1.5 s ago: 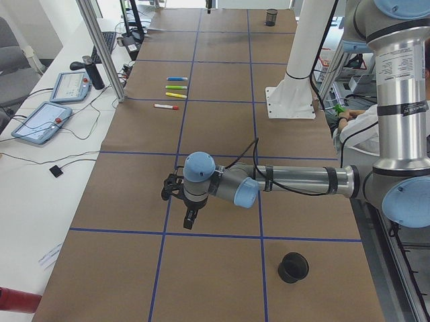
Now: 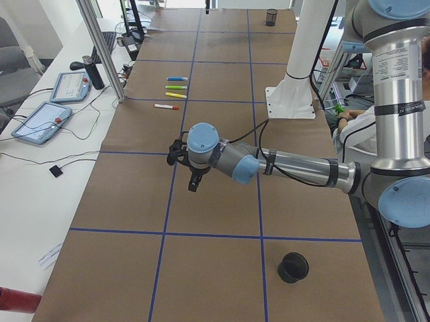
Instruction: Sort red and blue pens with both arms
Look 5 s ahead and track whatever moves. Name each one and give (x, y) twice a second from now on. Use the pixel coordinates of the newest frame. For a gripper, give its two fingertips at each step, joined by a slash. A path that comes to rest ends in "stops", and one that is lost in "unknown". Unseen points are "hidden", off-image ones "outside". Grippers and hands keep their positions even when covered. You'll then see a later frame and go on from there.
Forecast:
white pen with red cap: (166, 107) (166, 107) (166, 107) (166, 107) (166, 107) (166, 107) (166, 107) (166, 108) (165, 110) (171, 142) (178, 179)
robot's left gripper: (194, 186)/(202, 166) (186, 157)/(195, 141) (183, 133)/(189, 118) (183, 117)/(188, 104) (175, 111)/(181, 101) (172, 111)/(177, 103) (172, 111)/(176, 105) (174, 110)/(175, 108) (173, 112)/(174, 110) (177, 137)/(177, 134) (184, 174)/(184, 171)
robot's right gripper: (206, 17)/(205, 12) (206, 18)/(205, 13) (207, 22)/(205, 17) (209, 25)/(207, 21) (209, 27)/(207, 22) stops

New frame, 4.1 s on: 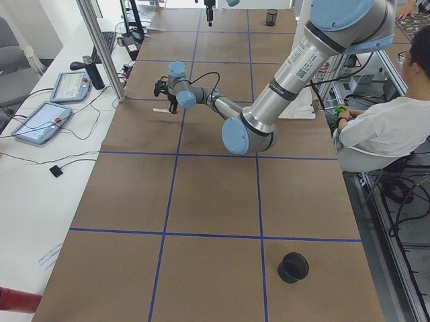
white pen with red cap: (165, 111) (172, 148) (179, 185) (201, 225) (220, 248) hidden hidden hidden (292, 250) (295, 252) (301, 256)
robot's left gripper: (173, 114)/(174, 112) (178, 142)/(179, 139) (186, 181)/(186, 178) (210, 227)/(209, 223) (248, 260)/(246, 255) (260, 284)/(258, 279) (269, 276)/(267, 271) (279, 258)/(276, 253) (293, 249)/(290, 245) (308, 241)/(304, 237) (311, 247)/(306, 243)
robot's right gripper: (209, 29)/(207, 25) (209, 29)/(207, 25) (209, 30)/(208, 25) (210, 31)/(208, 27) (210, 32)/(208, 28) (209, 35)/(207, 31) stops

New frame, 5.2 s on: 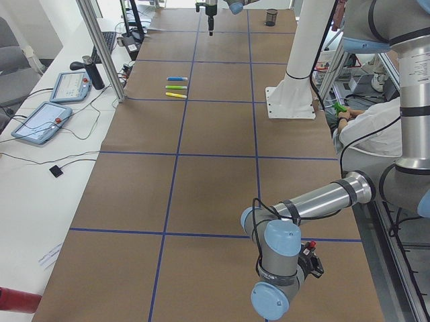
white pen with red cap: (302, 257) (304, 264) (300, 267) (301, 269) stops
robot's left gripper: (312, 249)/(308, 245) (316, 259)/(312, 255) (314, 264)/(306, 257) (298, 273)/(277, 252) (254, 285)/(243, 258) (212, 284)/(213, 255) (174, 251)/(178, 225) (162, 210)/(167, 187) (164, 197)/(168, 174) (164, 193)/(169, 171) (164, 192)/(169, 169)
robot's right gripper: (210, 38)/(209, 34) (210, 38)/(209, 34) (209, 39)/(208, 34) (207, 39)/(207, 34) (204, 38)/(206, 34) (202, 38)/(204, 34) (200, 40)/(203, 35) (197, 53)/(200, 48) (191, 67)/(194, 62) (184, 75)/(185, 69) (184, 80)/(184, 74)

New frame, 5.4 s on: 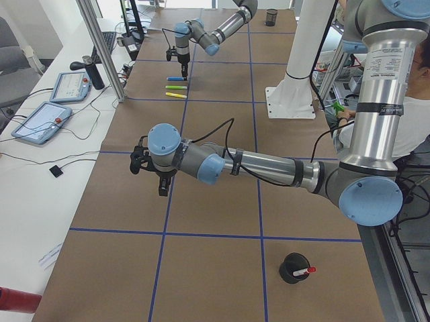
blue pen: (177, 78) (177, 78) (176, 69) (175, 58) (177, 46) (192, 27) (209, 13) (233, 8) (248, 4) (259, 2) (266, 3)
robot's left gripper: (165, 191)/(169, 168) (165, 191)/(169, 168) (167, 192)/(171, 169) (168, 191)/(171, 169) (170, 189)/(173, 166) (173, 189)/(177, 166) (176, 189)/(180, 166) (179, 190)/(183, 167) (184, 190)/(188, 167) (185, 188)/(189, 165) (187, 185)/(192, 162)
robot's right gripper: (184, 82)/(185, 77) (184, 82)/(185, 79) (185, 82)/(185, 80) (181, 73)/(181, 71) (181, 48)/(182, 47) (193, 25)/(193, 24) (217, 15)/(216, 14) (240, 9)/(240, 7) (254, 3)/(254, 2) outside outside

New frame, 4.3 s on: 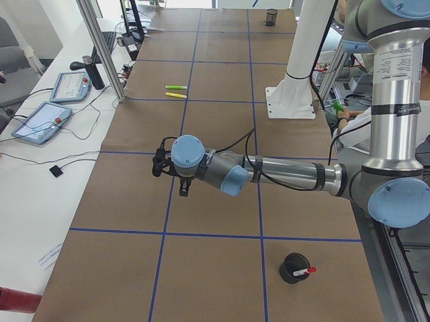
blue pen: (257, 1) (264, 3) (271, 4) (274, 6) (273, 10) (272, 15) stops
robot's left gripper: (185, 189)/(189, 166) (186, 186)/(191, 163) (189, 183)/(194, 160) (194, 177)/(200, 154) (195, 174)/(201, 151) (195, 174)/(201, 151) (196, 177)/(201, 154) (203, 193)/(207, 169) (205, 206)/(207, 183) (203, 210)/(206, 187) (204, 217)/(207, 195)
robot's right gripper: outside outside outside (277, 2)/(277, 2) (277, 5)/(277, 4) (272, 9)/(273, 7) (253, 8)/(252, 5) (231, 4)/(228, 0) (216, 4)/outside (212, 4)/outside (210, 5)/(208, 1)

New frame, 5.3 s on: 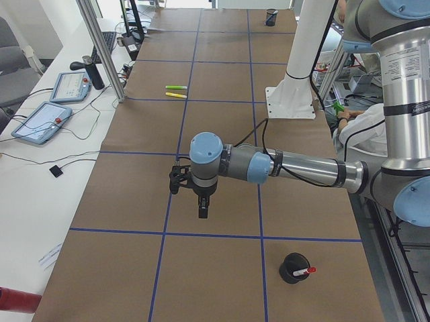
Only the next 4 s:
robot's left gripper: (203, 215)/(204, 193) (206, 208)/(206, 186) (206, 213)/(206, 190) (206, 212)/(206, 189) (207, 212)/(207, 189) (204, 207)/(205, 184) (201, 199)/(204, 176) (201, 196)/(204, 174) (199, 192)/(203, 170)

